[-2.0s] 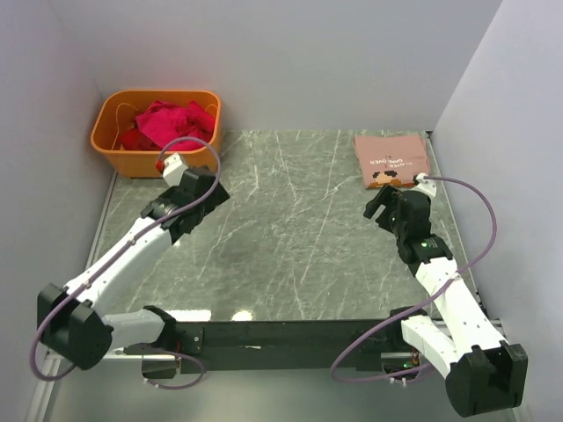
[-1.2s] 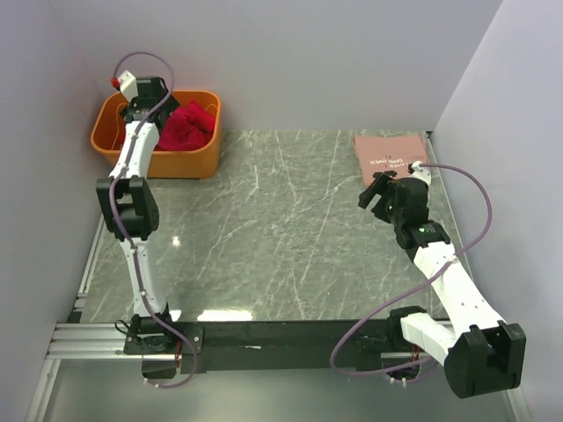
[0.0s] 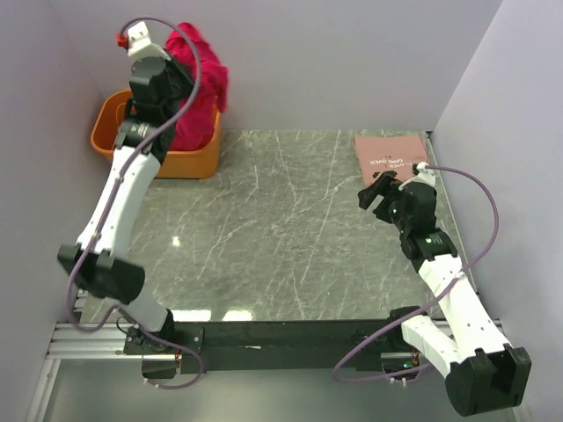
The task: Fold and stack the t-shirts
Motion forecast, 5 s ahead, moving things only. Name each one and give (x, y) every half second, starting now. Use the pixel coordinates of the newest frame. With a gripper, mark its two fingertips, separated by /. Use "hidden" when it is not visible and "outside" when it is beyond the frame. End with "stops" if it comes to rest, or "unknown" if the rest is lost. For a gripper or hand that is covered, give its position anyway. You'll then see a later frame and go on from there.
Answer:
bright red t-shirt: (195, 90) (279, 107) (281, 210) (280, 217) (280, 217) (280, 217) (284, 219) (291, 219) (294, 213) (304, 183) (304, 189)
robot's left gripper: (186, 67)/(187, 67) (254, 86)/(254, 86) (266, 178)/(280, 177) (233, 211)/(259, 202) (231, 219)/(258, 211) (245, 212)/(270, 205) (245, 226)/(273, 221) (251, 249)/(271, 246) (245, 232)/(245, 232) (201, 173)/(201, 173) (174, 162)/(174, 162)
robot's right gripper: (361, 192)/(384, 203) (361, 194)/(383, 203) (359, 197)/(381, 207) (332, 213)/(357, 218) (295, 211)/(318, 209) (302, 209)/(302, 209) (317, 210)/(317, 210) (317, 216)/(317, 216) (328, 209)/(328, 209) (371, 146)/(371, 146) (407, 156)/(407, 156)

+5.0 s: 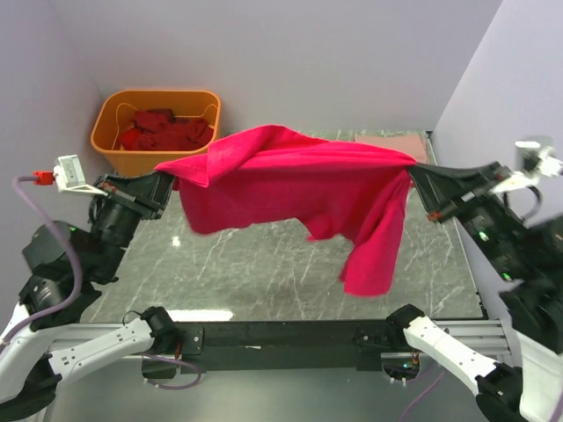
bright red t-shirt: (304, 189) (301, 210) (290, 208) (288, 210) (288, 210) (288, 210) (288, 210) (280, 213) (266, 219) stops
robot's left gripper: (174, 163)/(174, 163) (189, 161)/(189, 161) (182, 209)/(206, 191) (190, 241)/(214, 223) (190, 261)/(211, 241) (193, 255)/(207, 241) (198, 246)/(199, 245) (181, 246)/(181, 246) (159, 253)/(159, 253) stops
robot's right gripper: (408, 157)/(408, 157) (385, 130)/(385, 130) (319, 158)/(334, 156) (332, 188)/(356, 194) (335, 222)/(358, 230) (342, 222)/(365, 231) (347, 223)/(370, 232) (348, 234)/(372, 241) (356, 264)/(381, 273) (352, 281)/(374, 289) (352, 283)/(367, 288)

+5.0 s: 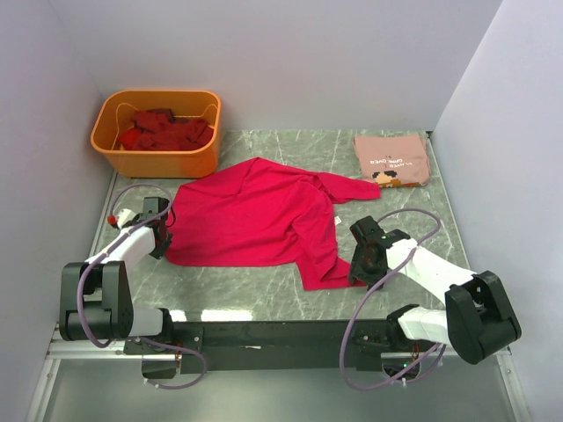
bright red t-shirt: (265, 220) (265, 220) (264, 215) (274, 192) (295, 167) (293, 207) (309, 263) (290, 257) (281, 251) (278, 254) (277, 260)
robot's left gripper: (159, 250)/(159, 250) (160, 250)/(160, 250) (168, 238)/(168, 238) (167, 194)/(167, 194) (124, 130)/(124, 130) (51, 137)/(51, 137) (114, 129)/(114, 129) (174, 183)/(174, 183) (180, 184)/(180, 184) (176, 190)/(176, 190) (173, 202)/(173, 202)
robot's right gripper: (352, 283)/(367, 288) (357, 279)/(357, 279) (350, 234)/(350, 234) (368, 166)/(368, 166) (447, 109)/(447, 109) outside (540, 112)/(540, 112) (383, 152)/(383, 152) (366, 153)/(366, 153) (374, 177)/(374, 177) (378, 212)/(378, 212)

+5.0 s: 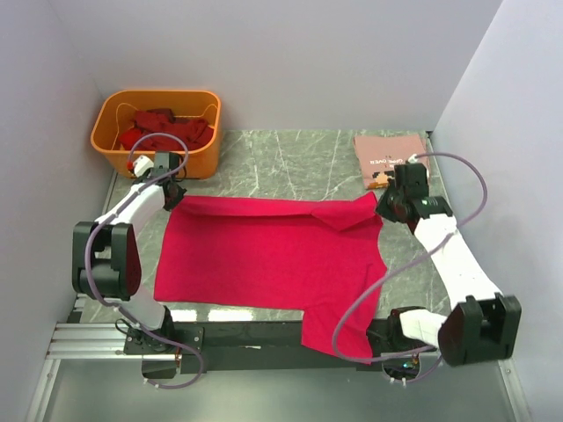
bright red t-shirt: (277, 260) (277, 263) (277, 263) (276, 262) (273, 254) (270, 240) stops
robot's left gripper: (173, 202)/(173, 202) (171, 218)/(173, 216) (157, 224)/(178, 202) (176, 227)/(197, 208) (165, 221)/(184, 201) (161, 213)/(179, 193) (149, 218)/(165, 192) (158, 292)/(167, 263) (156, 286)/(160, 274) (157, 273)/(157, 273) (160, 271)/(160, 271)
robot's right gripper: (378, 211)/(378, 211) (363, 254)/(363, 254) (353, 232)/(374, 242) (340, 220)/(360, 228) (331, 204)/(349, 211) (324, 185)/(343, 190) (334, 177)/(354, 183) (338, 189)/(358, 197) (337, 187)/(356, 196) (323, 222)/(345, 227) (330, 307)/(351, 305)

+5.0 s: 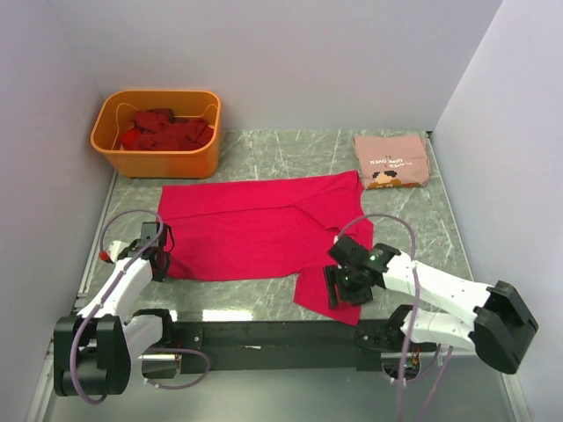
bright red t-shirt: (269, 237) (269, 237) (269, 236) (266, 231) (265, 225) (264, 217) stops
robot's left gripper: (160, 271)/(160, 271) (161, 273)/(161, 273) (159, 276)/(159, 276) (158, 270)/(158, 270) (157, 253)/(157, 253) (157, 240)/(157, 240) (157, 229)/(157, 229) (149, 230)/(161, 204) (156, 232)/(171, 206) (152, 231)/(170, 205) (175, 232)/(194, 211)
robot's right gripper: (330, 307)/(351, 305) (330, 318)/(349, 316) (346, 310)/(346, 310) (339, 274)/(339, 274) (340, 236)/(340, 236) (338, 205)/(338, 205) (336, 193)/(336, 193) (322, 178)/(342, 181) (303, 200)/(324, 205) (276, 181)/(296, 186) (311, 220)/(334, 226)

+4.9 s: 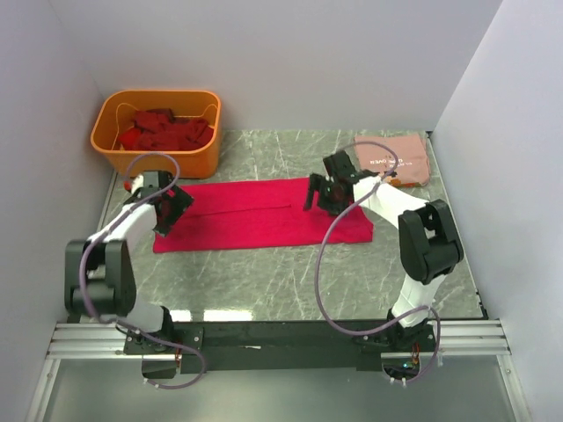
bright red t-shirt: (263, 214) (262, 212) (259, 234) (259, 240) (260, 239) (262, 237) (269, 230) (276, 223) stops
robot's left gripper: (172, 227)/(190, 205) (188, 247)/(208, 227) (253, 309)/(279, 297) (271, 309)/(302, 306) (212, 262)/(237, 245) (197, 264)/(219, 244) (207, 264)/(230, 247) (224, 291)/(248, 278) (233, 304)/(238, 301) stops
robot's right gripper: (305, 209)/(328, 215) (303, 199)/(326, 204) (281, 172)/(302, 172) (281, 173)/(302, 171) (270, 198)/(294, 193) (269, 232)/(293, 229) (279, 202)/(301, 204) (285, 201)/(308, 204) (302, 230)/(326, 234) (307, 291)/(330, 290) (311, 306)/(324, 305)

